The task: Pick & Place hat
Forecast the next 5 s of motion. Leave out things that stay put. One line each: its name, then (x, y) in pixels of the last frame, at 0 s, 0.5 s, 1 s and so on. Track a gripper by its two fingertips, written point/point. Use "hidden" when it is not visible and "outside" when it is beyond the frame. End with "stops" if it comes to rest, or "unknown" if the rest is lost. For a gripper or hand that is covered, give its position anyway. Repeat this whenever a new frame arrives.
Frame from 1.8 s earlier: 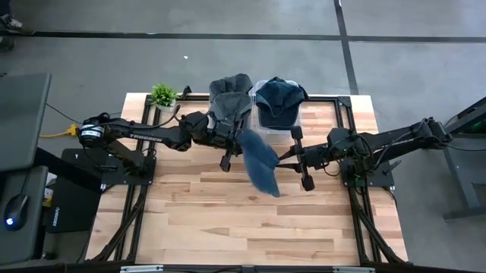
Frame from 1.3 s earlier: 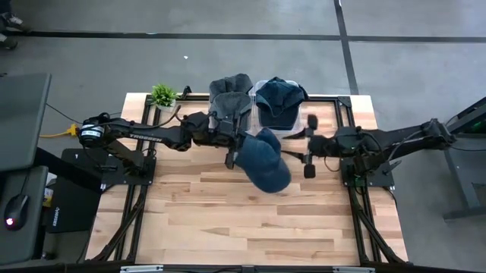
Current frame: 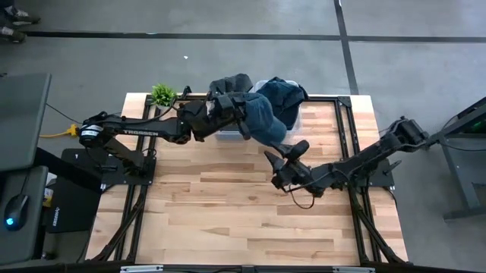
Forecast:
blue baseball cap: (264, 119) (263, 116) (266, 116) (269, 116) (272, 118) (274, 121) (270, 125) (259, 130) (261, 132) (262, 130) (265, 126)
robot's left gripper: (258, 98)/(259, 98) (259, 97)/(260, 98) (262, 100)/(262, 101) (262, 106)/(262, 107) (263, 111)/(264, 111) (263, 110)/(263, 111) (262, 111)/(263, 112) (263, 113)/(263, 114) (263, 115)/(263, 116) (264, 113)/(264, 114) (266, 111)/(266, 112)
robot's right gripper: (265, 152)/(269, 143) (258, 148)/(264, 142) (254, 137)/(260, 130) (262, 128)/(268, 122) (271, 121)/(281, 114) (275, 121)/(286, 113) (275, 137)/(286, 128) (273, 152)/(284, 142) (269, 153)/(280, 143) (260, 168)/(267, 157) (263, 154)/(270, 144)

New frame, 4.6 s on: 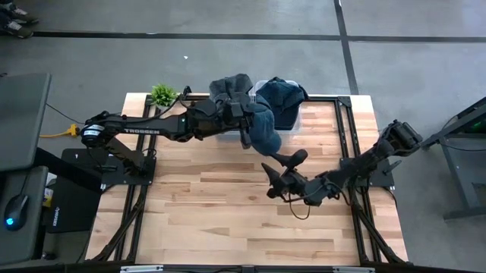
blue baseball cap: (263, 130) (266, 125) (268, 127) (271, 130) (273, 132) (267, 123) (264, 119) (265, 122) (263, 122) stops
robot's left gripper: (265, 112)/(265, 113) (265, 111)/(266, 112) (266, 115)/(266, 116) (266, 117)/(266, 118) (265, 114)/(266, 119) (256, 99)/(262, 116) (238, 96)/(244, 116) (237, 98)/(243, 117) (248, 103)/(252, 123) (251, 101)/(255, 121) (252, 105)/(255, 114)
robot's right gripper: (261, 164)/(268, 154) (266, 149)/(273, 140) (271, 140)/(279, 132) (277, 134)/(279, 132) (278, 133)/(278, 133) (282, 128)/(282, 127) (281, 125)/(281, 125) (281, 129)/(281, 129) (274, 126)/(274, 126) stops

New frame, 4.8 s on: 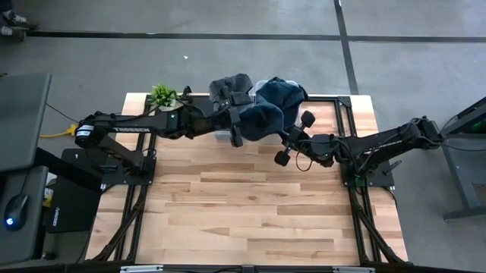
robot's left gripper: (252, 102)/(257, 119) (253, 109)/(253, 109) (251, 110)/(251, 110) (250, 106)/(250, 106) (250, 106)/(250, 106) (251, 107)/(251, 107) (251, 111)/(251, 111) (251, 113)/(251, 113) (252, 116)/(252, 116) (252, 118)/(252, 118) (253, 113)/(255, 124)
robot's right gripper: (272, 126)/(272, 126) (272, 126)/(272, 126) (271, 128)/(273, 125) (276, 141)/(281, 132) (280, 138)/(286, 124) (255, 139)/(261, 124) (251, 129)/(257, 116) (256, 119)/(261, 106) (259, 117)/(262, 110) (258, 119)/(258, 119) (262, 114)/(262, 114)

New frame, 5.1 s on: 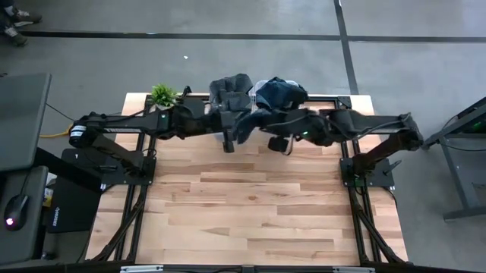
blue baseball cap: (253, 124) (280, 111) (290, 102) (285, 106) (278, 109) (276, 108) stops
robot's left gripper: (251, 110)/(254, 125) (230, 99)/(234, 118) (224, 103)/(227, 122) (223, 105)/(226, 123) (223, 106)/(226, 124) stops
robot's right gripper: (265, 111)/(265, 111) (284, 95)/(284, 95) (287, 85)/(287, 85) (281, 93)/(281, 93) (276, 97)/(276, 97) (275, 98)/(275, 98) (282, 93)/(282, 93) (278, 91)/(278, 91) (282, 93)/(282, 93) (283, 100)/(283, 100) (281, 96)/(283, 93)

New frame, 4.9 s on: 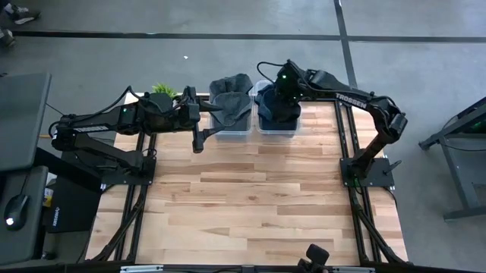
robot's left gripper: (222, 109)/(225, 127) (222, 110)/(224, 128) (215, 114)/(218, 131) (202, 121)/(205, 136) (189, 128)/(192, 141) (187, 133)/(189, 146) (191, 139)/(193, 151) (191, 139)/(193, 152) (191, 140)/(193, 152) (192, 143)/(194, 157) (195, 151)/(195, 165)
robot's right gripper: (281, 97)/(282, 95) (281, 98)/(286, 90) (287, 109)/(289, 102) (300, 126)/(301, 121) (296, 134)/(297, 129) (289, 139)/(290, 133) (280, 145)/(281, 139) (291, 145)/(292, 140) (297, 147)/(298, 142) (300, 149)/(301, 144) (298, 155)/(299, 150)

